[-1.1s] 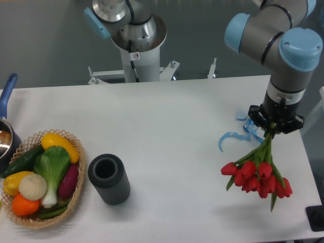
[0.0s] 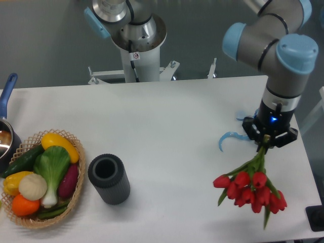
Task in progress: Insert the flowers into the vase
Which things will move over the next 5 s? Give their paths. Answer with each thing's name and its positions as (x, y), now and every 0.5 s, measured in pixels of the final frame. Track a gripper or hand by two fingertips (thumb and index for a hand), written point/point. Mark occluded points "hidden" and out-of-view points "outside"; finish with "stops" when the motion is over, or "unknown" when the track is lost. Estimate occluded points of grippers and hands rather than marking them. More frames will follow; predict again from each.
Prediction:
red tulip bouquet: (252, 185) (239, 177) (239, 156) (235, 135) (209, 121) (159, 124) (109, 133) (87, 138) (80, 146) (82, 152) (89, 154)
gripper: (263, 150)/(263, 150) (241, 154)/(241, 154) (239, 146)/(239, 146) (227, 144)/(225, 143) (203, 135)/(201, 133) (157, 147)/(156, 146) (117, 150)/(116, 148) (95, 152)/(94, 149) (90, 161)/(88, 159) (96, 167)/(94, 163) (103, 169)/(98, 159)

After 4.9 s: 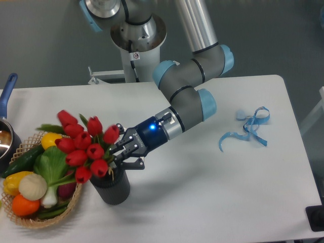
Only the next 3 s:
red tulip bouquet: (88, 153) (104, 162) (107, 160) (104, 161) (106, 156) (113, 132) (117, 108)
dark grey ribbed vase: (109, 179) (109, 179) (109, 179) (109, 179) (110, 175) (114, 155) (119, 136)
human hand: outside outside outside outside (107, 231)/(116, 224) (105, 182)/(131, 171) (110, 155)/(140, 144)
gripper: (103, 168)/(99, 160) (111, 175)/(103, 159) (125, 173)/(109, 148) (140, 166)/(120, 140) (161, 154)/(136, 130) (228, 124)/(197, 114) (287, 107)/(255, 104)

